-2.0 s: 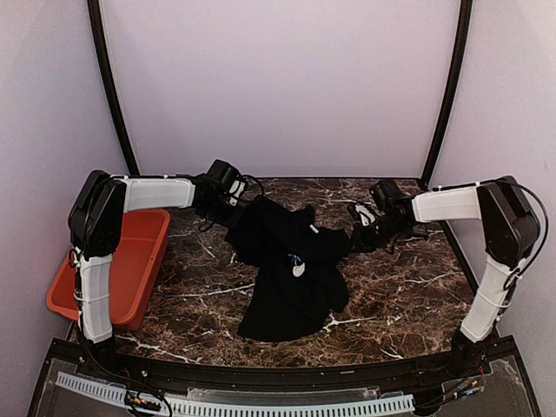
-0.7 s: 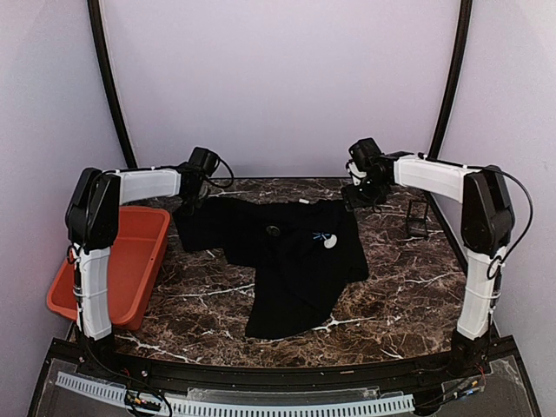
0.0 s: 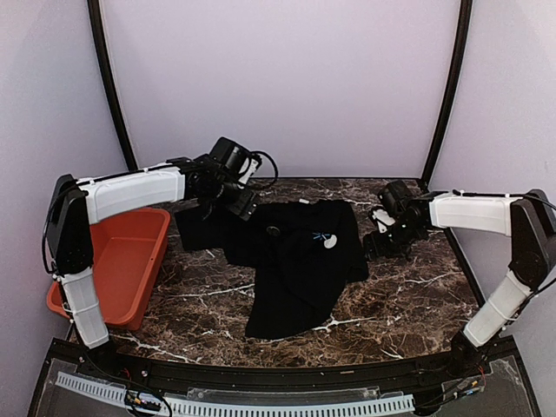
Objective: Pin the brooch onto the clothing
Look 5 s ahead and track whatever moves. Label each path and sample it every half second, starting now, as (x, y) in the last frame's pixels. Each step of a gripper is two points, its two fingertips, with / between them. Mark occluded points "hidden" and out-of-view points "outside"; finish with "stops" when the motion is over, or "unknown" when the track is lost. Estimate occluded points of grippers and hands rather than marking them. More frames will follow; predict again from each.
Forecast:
black T-shirt: (283, 255) (283, 255) (294, 251) (311, 245) (319, 240) stops
yellow and blue round brooch: (330, 242) (330, 242) (335, 224) (342, 222) (351, 220) hidden hidden hidden hidden hidden hidden
grey round brooch: (273, 230) (273, 230) hidden (287, 223) (296, 222) (301, 222) hidden hidden hidden (298, 219) (298, 220)
robot's left gripper: (225, 187)/(253, 206) (240, 232)/(261, 254) (249, 252)/(250, 253) (240, 249)/(240, 249) (229, 237)/(234, 242) (223, 216)/(237, 227) (227, 205)/(241, 215) (234, 211)/(247, 223) (233, 205)/(244, 218) stops
robot's right gripper: (364, 258)/(385, 255) (358, 263)/(366, 262) (370, 228)/(370, 228) (391, 225)/(391, 225) (394, 209)/(408, 201) (323, 243)/(339, 227) (312, 282)/(326, 266) (313, 279)/(313, 279) (319, 285)/(319, 285) (318, 292)/(332, 278) (321, 282)/(322, 281)

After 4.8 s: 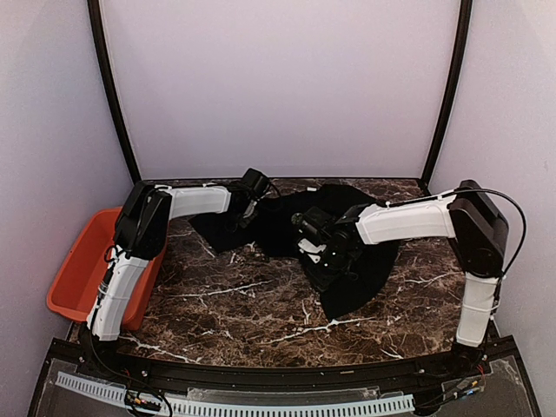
black T-shirt: (318, 238) (318, 240) (316, 255) (314, 264) (316, 267) (312, 266) (311, 266) (311, 266) (312, 264) stops
robot's left gripper: (229, 205)/(241, 217) (229, 205)/(241, 217) (216, 201)/(228, 211) (206, 193)/(219, 203) (238, 194)/(262, 218) (267, 270)/(277, 295) (292, 266)/(299, 293) (304, 272)/(309, 290) (303, 281)/(304, 286) (307, 265)/(308, 269) (297, 240)/(301, 251)
robot's right gripper: (316, 286)/(329, 274) (323, 289)/(323, 289) (341, 292)/(341, 292) (340, 303)/(340, 303) (353, 280)/(353, 280) (367, 256)/(367, 256) (367, 253)/(367, 253) (364, 253)/(364, 253) (367, 250)/(367, 250) (375, 242)/(375, 242) (373, 234)/(373, 234)

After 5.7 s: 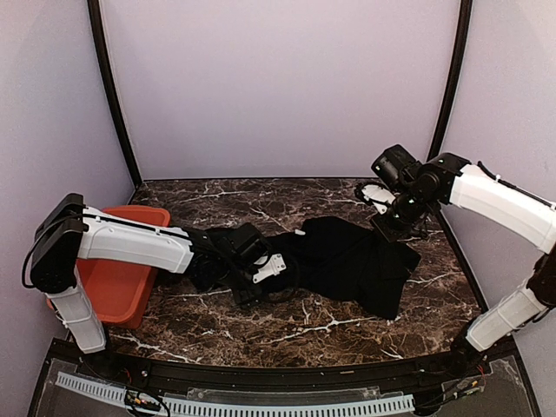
black T-shirt: (314, 263) (314, 263) (310, 250) (308, 247) (308, 245) (304, 252) (309, 268) (314, 276) stops
robot's left gripper: (254, 271)/(265, 299) (269, 283)/(270, 284) (251, 217)/(252, 217) (253, 232)/(253, 232) (251, 184)/(251, 185) (258, 225)/(259, 227) (242, 244)/(247, 251) (207, 198)/(232, 213) (224, 213)/(247, 225) (226, 219)/(247, 231) (235, 226)/(236, 226)
robot's right gripper: (379, 236)/(379, 236) (378, 236)/(378, 236) (378, 228)/(378, 228) (365, 249)/(365, 249) (415, 184)/(415, 184) (383, 222)/(383, 222) (368, 268)/(371, 250) (360, 224)/(382, 186) (335, 192)/(357, 174) (317, 225)/(336, 211) (332, 216)/(332, 216)

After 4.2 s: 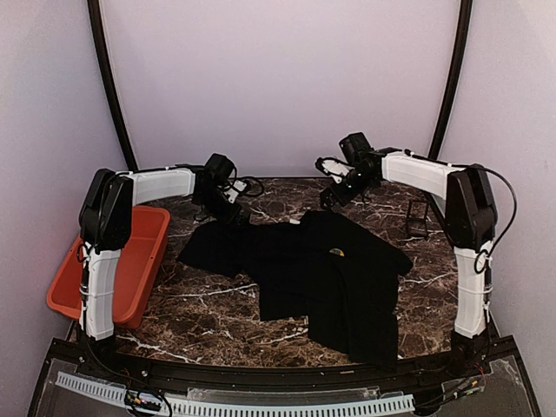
black T-shirt: (314, 277) (314, 276) (312, 272) (307, 250) stops
yellow and blue round brooch: (336, 253) (333, 250) (330, 245) (324, 226) (325, 222) stops
robot's left gripper: (224, 216)/(247, 228) (226, 223)/(245, 234) (235, 220)/(236, 221) (237, 180)/(240, 182) (210, 180)/(235, 193) (218, 229)/(249, 238) (226, 245)/(257, 242) (228, 250)/(256, 251) (220, 244)/(253, 249) (229, 272)/(258, 280) (247, 276)/(249, 276)
robot's right gripper: (324, 207)/(344, 190) (317, 226)/(334, 214) (340, 209)/(340, 209) (347, 178)/(348, 178) (354, 193)/(376, 186) (350, 221)/(375, 213) (348, 226)/(372, 218) (349, 221)/(374, 212) (345, 215)/(368, 208) (345, 211)/(368, 204) (342, 212)/(365, 204)

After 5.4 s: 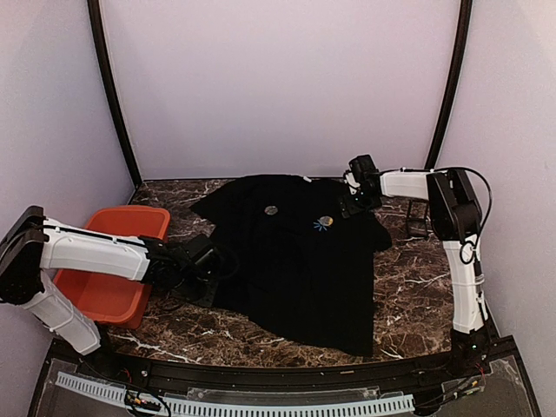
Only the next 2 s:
black T-shirt: (298, 256) (297, 261) (297, 265) stops
robot's left gripper: (210, 298)/(211, 298) (200, 315)/(201, 315) (212, 329)/(213, 329) (177, 303)/(212, 316) (147, 220)/(184, 226)
robot's right gripper: (345, 211)/(367, 204) (349, 207)/(371, 202) (348, 206)/(370, 202) (359, 187)/(386, 184) (387, 193)/(415, 188)

